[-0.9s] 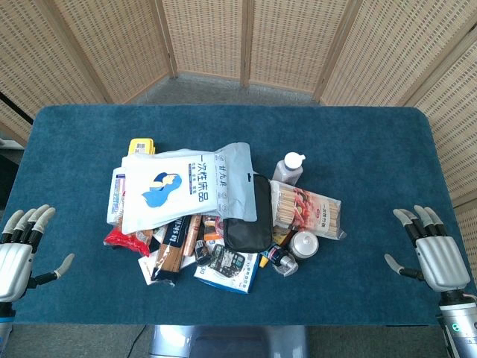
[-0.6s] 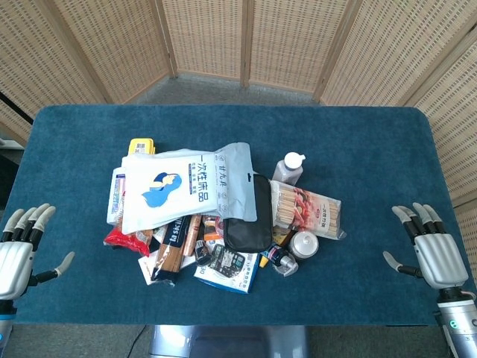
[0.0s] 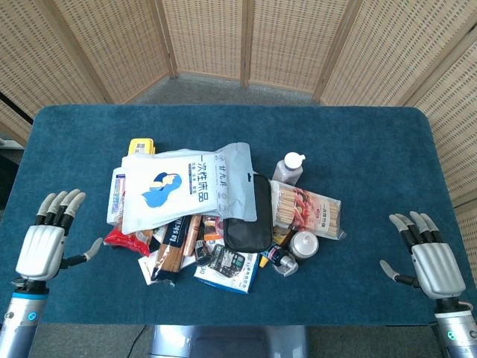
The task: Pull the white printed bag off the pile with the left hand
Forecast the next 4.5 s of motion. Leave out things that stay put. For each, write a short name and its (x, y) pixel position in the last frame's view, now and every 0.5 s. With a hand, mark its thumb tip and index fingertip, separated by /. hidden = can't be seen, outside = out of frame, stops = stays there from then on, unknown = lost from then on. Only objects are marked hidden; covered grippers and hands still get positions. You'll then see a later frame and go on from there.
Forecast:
white printed bag: (189, 187) (189, 187) (189, 187) (189, 187) (189, 187) (189, 187) (190, 186) (190, 175) (183, 147) (174, 116)
left hand: (101, 239)/(84, 194) (130, 234)/(118, 189) (156, 232)/(146, 188) (168, 233)/(162, 189) (177, 233)/(170, 190) (172, 229)/(169, 187) (167, 221)/(171, 179) (160, 206)/(165, 177) (141, 182)/(145, 153) (119, 160)/(121, 127)
right hand: (381, 261)/(390, 216) (393, 266)/(406, 221) (394, 265)/(408, 220) (398, 265)/(413, 220) (403, 266)/(419, 221) (403, 267)/(421, 222) (401, 268)/(418, 222) (397, 267)/(413, 222) (390, 266)/(405, 220) (387, 264)/(399, 219)

